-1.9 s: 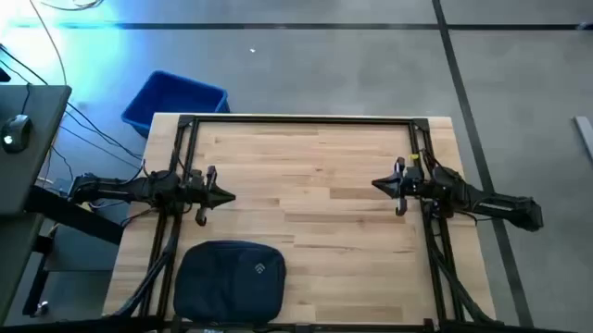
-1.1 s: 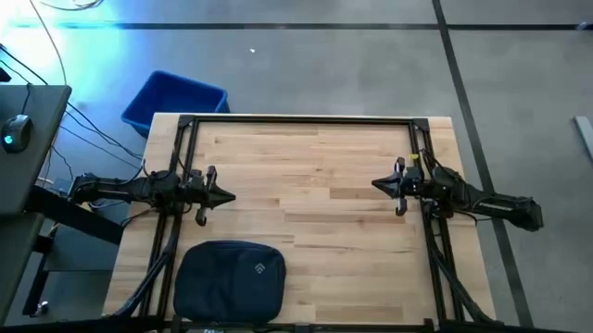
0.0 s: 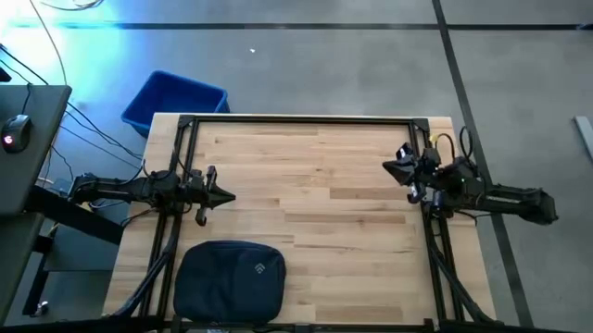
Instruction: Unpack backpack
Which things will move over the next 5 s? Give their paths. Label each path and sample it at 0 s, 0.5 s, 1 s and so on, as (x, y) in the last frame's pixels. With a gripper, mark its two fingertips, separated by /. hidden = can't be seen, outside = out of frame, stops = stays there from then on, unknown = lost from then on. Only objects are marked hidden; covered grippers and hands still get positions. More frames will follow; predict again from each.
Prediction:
robot's right gripper: (381, 164)/(381, 164) (346, 175)/(346, 175) (297, 219)/(297, 219) (261, 208)/(261, 208) (255, 214)/(255, 214) (250, 216)/(250, 216) (250, 219)/(250, 219) (269, 225)/(269, 225) (268, 229)/(268, 229) (260, 233)/(260, 233) (270, 272)/(270, 272)

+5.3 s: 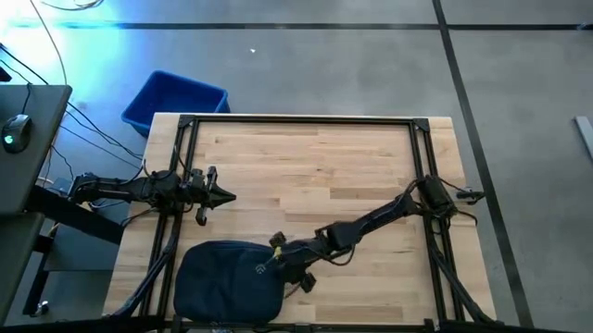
dark blue zippered bag: (230, 281) (230, 281) (227, 282) (225, 281) (236, 273) (310, 235) (320, 218) (330, 200) (339, 183) (339, 183) (333, 178)
robot's left gripper: (236, 198)/(236, 198) (236, 198)/(236, 198) (236, 198)/(236, 198) (236, 198)/(236, 198) (236, 198)/(236, 198) (232, 178)/(232, 178) (233, 191)/(233, 191) (239, 195)/(239, 195) stops
robot's right gripper: (273, 274)/(273, 274) (292, 288)/(283, 282) (283, 282)/(271, 275) (266, 280)/(265, 279) (265, 258)/(265, 258) (297, 213)/(297, 213) (313, 196)/(313, 196) (346, 150)/(346, 149) (345, 199)/(345, 198) (367, 209)/(359, 196) (345, 201)/(344, 197)

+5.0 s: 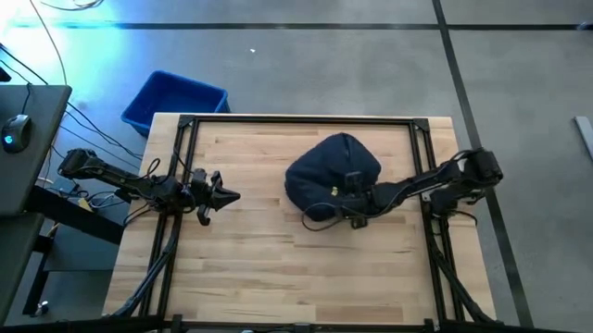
dark blue zippered bag: (333, 178) (321, 183) (306, 196) (281, 205) (271, 207) (269, 204) (278, 214) (296, 237) (294, 244) stops
robot's left gripper: (240, 197)/(240, 197) (240, 197)/(240, 197) (240, 195)/(240, 195) (238, 204)/(238, 204) (238, 221)/(238, 221) (233, 227)/(233, 227) (242, 199)/(242, 199) (254, 191)/(254, 191) (247, 218)/(247, 218) (249, 196)/(249, 196) (244, 177)/(244, 177)
robot's right gripper: (345, 201)/(344, 197) (309, 180)/(309, 180) (305, 201)/(306, 201) (255, 216)/(255, 214) (282, 229)/(276, 213) (310, 237)/(300, 225) (305, 229)/(304, 229) (258, 253)/(258, 252) (256, 250)/(254, 232) (238, 244)/(238, 223) (239, 243)/(239, 223)

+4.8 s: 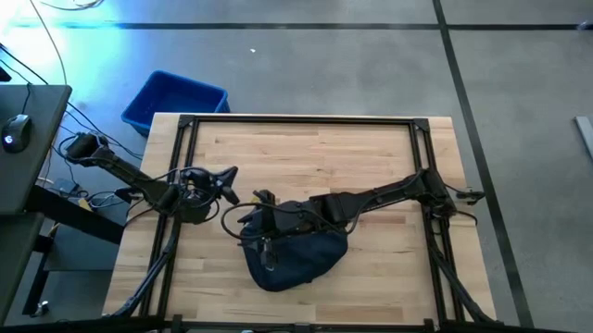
dark blue zippered bag: (294, 244) (294, 244) (294, 244) (294, 244) (294, 244) (294, 244) (294, 244) (294, 244) (293, 243) (290, 232) (292, 239)
robot's left gripper: (237, 168)/(237, 168) (252, 194)/(252, 194) (254, 200)/(254, 200) (254, 200)/(254, 200) (254, 200)/(254, 200) (253, 198)/(253, 198) (239, 173)/(241, 175) (239, 202)/(242, 208) (240, 208)/(243, 214) (238, 211)/(242, 218) (248, 209)/(249, 221)
robot's right gripper: (239, 243)/(239, 223) (234, 233)/(237, 213) (239, 201)/(251, 185) (239, 223)/(243, 204) (241, 224)/(245, 205) (241, 236)/(241, 216) (276, 250)/(269, 232) (274, 215)/(269, 201) (275, 228)/(270, 216) (272, 203)/(272, 203) (278, 210)/(278, 210)

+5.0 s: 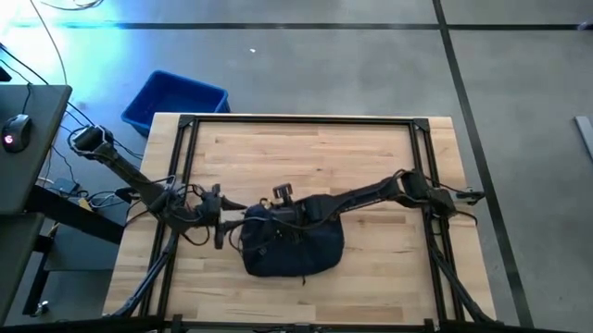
dark blue zippered bag: (292, 239) (292, 252) (294, 251) (291, 253) (288, 261) (287, 264) (288, 267) (289, 269) (292, 270) (300, 266) (295, 265)
robot's left gripper: (248, 209)/(249, 221) (258, 219)/(260, 232) (257, 226)/(258, 240) (261, 215)/(264, 227) (264, 224)/(264, 225) (258, 234)/(258, 234) (259, 239)/(259, 239) (257, 243)/(257, 243) (254, 246)/(254, 246) (251, 236)/(251, 236) (265, 230)/(265, 231)
robot's right gripper: (278, 210)/(278, 210) (274, 228)/(274, 228) (280, 219)/(280, 219) (280, 226)/(280, 226) (280, 233)/(280, 233) (280, 231)/(280, 226) (264, 248)/(263, 234) (264, 244)/(263, 244) (289, 237)/(289, 237) (342, 241)/(342, 241) (330, 240)/(330, 240)

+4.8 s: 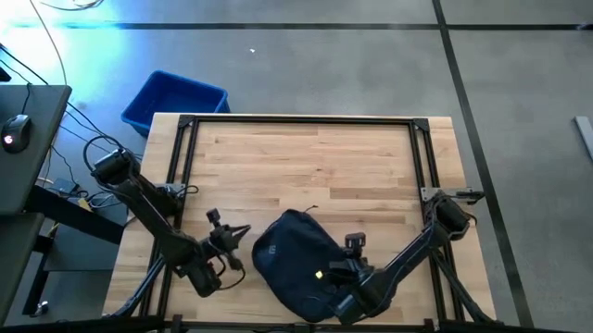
dark blue zippered bag: (302, 265) (285, 265) (283, 268) (283, 264) (283, 258) (282, 256) (281, 256) (281, 256) (282, 250) (280, 244) (279, 242)
robot's left gripper: (251, 227)/(251, 227) (296, 233)/(295, 241) (306, 230)/(303, 242) (294, 230)/(294, 230) (291, 217)/(291, 217) (289, 222)/(289, 226) (318, 233)/(315, 244) (327, 241)/(326, 245) (320, 217)/(320, 217) (311, 205)/(311, 206) (295, 256)/(293, 265)
robot's right gripper: (342, 247)/(342, 247) (316, 238)/(316, 238) (312, 245)/(312, 245) (330, 243)/(330, 243) (340, 267)/(340, 267) (335, 263)/(335, 263) (331, 260)/(331, 260) (329, 261)/(329, 261) (329, 281)/(329, 281) (302, 275)/(302, 275) (300, 284)/(300, 284)

